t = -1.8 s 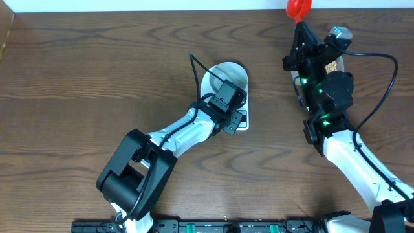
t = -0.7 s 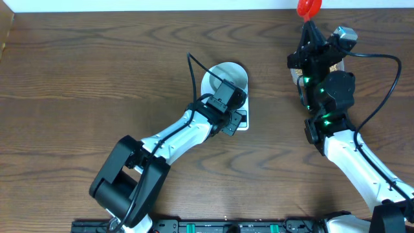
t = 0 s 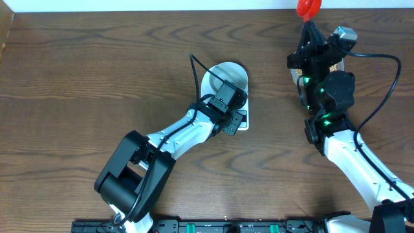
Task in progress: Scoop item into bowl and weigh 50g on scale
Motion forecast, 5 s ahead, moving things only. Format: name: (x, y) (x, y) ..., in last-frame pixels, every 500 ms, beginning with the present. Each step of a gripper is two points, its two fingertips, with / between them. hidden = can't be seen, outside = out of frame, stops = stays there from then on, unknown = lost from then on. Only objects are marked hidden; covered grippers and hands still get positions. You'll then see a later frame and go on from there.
red plastic scoop: (309, 8) (308, 8) (305, 9) (302, 11) (299, 15) (301, 12) (303, 10) (303, 10) (295, 10) stops
robot's left gripper: (232, 117)/(233, 118) (233, 117)/(233, 118) (232, 117)/(233, 118) (227, 111)/(228, 112) (207, 106)/(233, 122) (190, 111)/(215, 129) (168, 102)/(191, 127) (169, 107)/(189, 134) (172, 100)/(187, 131) (173, 96)/(189, 126) (173, 96)/(189, 126)
robot's right gripper: (309, 25)/(309, 25) (308, 25)/(308, 25) (305, 25)/(305, 25) (302, 29)/(302, 29) (301, 31)/(301, 31) (303, 28)/(303, 28) (304, 25)/(304, 25) (304, 25)/(304, 25) (297, 26)/(297, 26) stops

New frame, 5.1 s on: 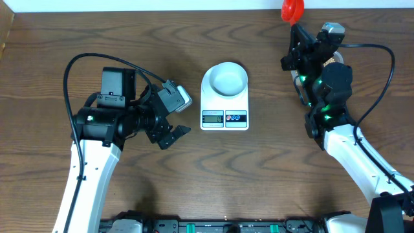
red plastic scoop: (292, 11) (292, 11) (292, 12) (291, 12) (290, 12) (290, 13) (290, 13) (289, 14) (288, 15) (284, 31) (297, 52)
robot's right gripper: (295, 27)/(295, 27) (295, 27)/(295, 27) (295, 27)/(295, 27) (294, 28)/(294, 28) (293, 28)/(293, 28) (293, 29)/(293, 29) (293, 29)/(293, 29) (293, 29)/(293, 29) (291, 31)/(291, 31) (285, 45)/(285, 45) (300, 65)/(300, 65)

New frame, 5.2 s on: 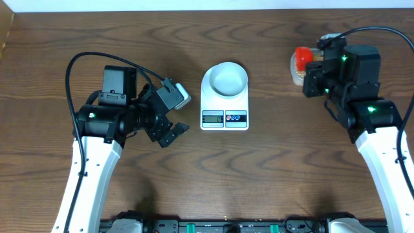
red plastic scoop: (305, 60) (318, 62) (325, 64) (325, 66) (323, 67) (322, 68) (321, 68) (323, 70) (328, 70) (332, 68) (337, 67)
robot's right gripper: (310, 66)/(310, 66) (322, 68)/(322, 68) (321, 68)/(321, 68) (322, 73)/(322, 73) (319, 75)/(319, 75) (323, 76)/(323, 76) (318, 77)/(318, 77) (329, 78)/(329, 78) (333, 77)/(333, 77) (340, 76)/(340, 76) (346, 75)/(346, 75)

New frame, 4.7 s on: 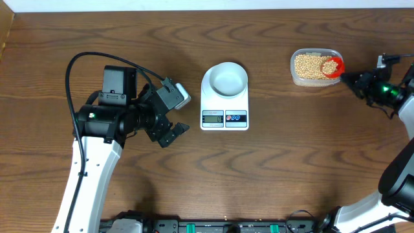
red plastic scoop: (334, 68) (340, 67) (345, 66) (337, 61) (326, 56) (286, 54) (259, 57) (247, 60) (242, 65) (239, 67) (235, 70)
robot's right gripper: (343, 76)/(343, 76) (349, 75)/(349, 75) (357, 75)/(357, 75) (358, 72)/(358, 72) (335, 64)/(335, 64) (295, 61)/(295, 61) (269, 63)/(269, 63) (258, 67)/(258, 67) (252, 72)/(252, 72) (247, 77)/(247, 77) (246, 77)/(246, 77)

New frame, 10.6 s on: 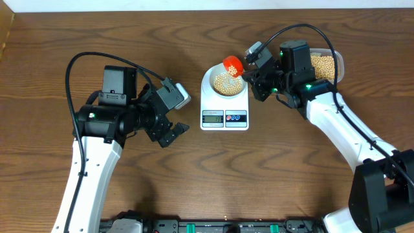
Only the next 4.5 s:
red plastic scoop: (235, 67) (235, 67) (235, 68) (236, 64) (265, 50) (312, 42) (324, 47) (322, 47) (322, 55) (322, 63)
robot's right gripper: (244, 76)/(244, 76) (245, 78)/(245, 78) (243, 78)/(243, 78) (243, 77)/(243, 77) (270, 57)/(270, 57) (323, 57)/(323, 57) (325, 59)/(325, 59) (323, 57)/(323, 57) (323, 64)/(323, 64) (327, 70)/(327, 70)

